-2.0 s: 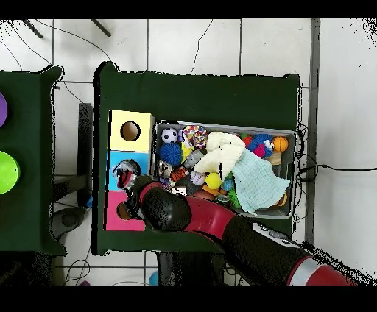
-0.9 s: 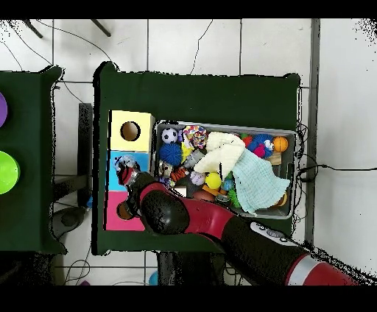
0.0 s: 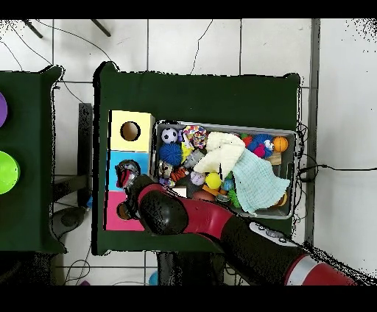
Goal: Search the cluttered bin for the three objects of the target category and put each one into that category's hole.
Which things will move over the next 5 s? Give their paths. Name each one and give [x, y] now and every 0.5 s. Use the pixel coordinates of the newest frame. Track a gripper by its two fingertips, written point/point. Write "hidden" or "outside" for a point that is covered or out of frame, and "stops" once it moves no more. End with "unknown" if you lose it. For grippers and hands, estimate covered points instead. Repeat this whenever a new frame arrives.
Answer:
gripper: [123, 167]/[134, 171] [122, 168]/[133, 171] [123, 170]/[134, 173] [123, 171]/[134, 175] [130, 171]/[141, 174] [139, 176]/[150, 180] [149, 185]/[160, 188] [161, 186]/[172, 189] [176, 186]/[186, 188] [192, 186]/[202, 189] [204, 184]/[214, 187]

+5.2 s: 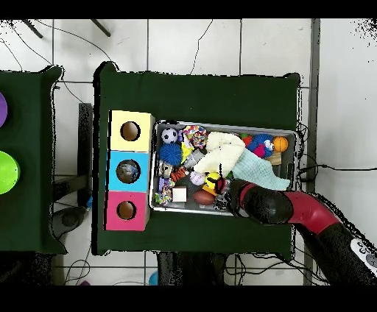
cream cloth: [222, 154] [222, 154] [222, 154] [222, 154] [222, 154] [222, 154] [221, 153] [219, 152] [217, 149] stops
light blue cloth: [257, 180] [257, 180] [257, 180] [257, 180] [257, 180] [257, 179] [257, 178] [254, 175] [249, 169] [246, 166] [246, 165]
gripper: [214, 179]/[223, 182] [222, 180]/[232, 181] [228, 178]/[238, 177] [228, 177]/[238, 176] [228, 177]/[238, 176] [230, 176]/[240, 174] [234, 171]/[245, 170] [227, 161]/[237, 160] [217, 147]/[227, 145] stops

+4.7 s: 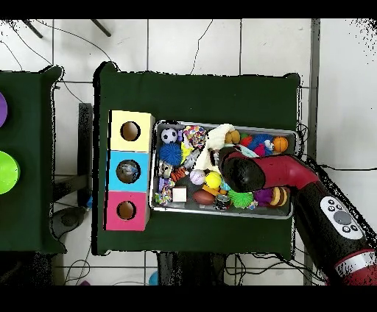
brown plush toy: [233, 138] [233, 138] [233, 138] [233, 138] [233, 138] [233, 138] [234, 137] [237, 137] [239, 137] stops
gripper: [213, 149]/[224, 146] [216, 148]/[226, 146] [216, 148]/[226, 146] [216, 148]/[226, 146] [214, 148]/[225, 146] [215, 149]/[225, 147] [216, 148]/[227, 145] [222, 147]/[233, 144] [226, 148]/[236, 146] [230, 149]/[241, 146] [238, 149]/[238, 149]

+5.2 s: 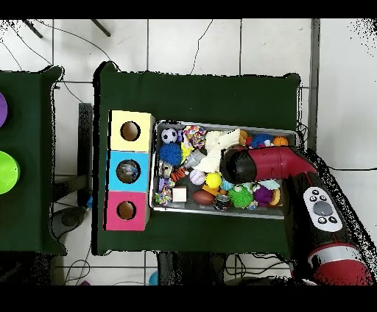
cream cloth: [219, 150] [219, 149] [219, 147] [217, 142] [205, 137] [188, 134] [178, 137] [187, 143] [194, 144] [197, 144] [200, 145]
light blue cloth: [252, 168] [253, 167] [253, 165] [246, 159] [235, 154] [220, 149] [213, 147] [217, 148] [220, 150] [221, 150] [223, 151]
brown plush toy: [241, 138] [241, 137] [241, 135] [232, 129] [219, 122] [202, 116] [194, 124] hidden hidden hidden hidden
gripper: [238, 149]/[238, 149] [238, 145]/[238, 145] [235, 142]/[235, 142] [219, 133]/[219, 133] [203, 128]/[203, 128] [186, 124]/[186, 124] [181, 138]/[181, 138] [195, 151]/[195, 151] [202, 151]/[214, 151] [208, 147]/[220, 146] [216, 142]/[228, 141]

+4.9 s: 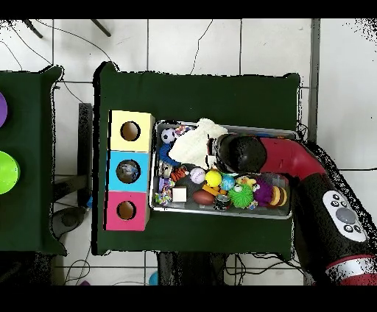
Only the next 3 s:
gripper: [214, 143]/[225, 143] [216, 144]/[228, 143] [217, 145]/[228, 144] [216, 146]/[228, 145] [214, 147]/[225, 146] [207, 147]/[219, 146] [203, 146]/[215, 144]

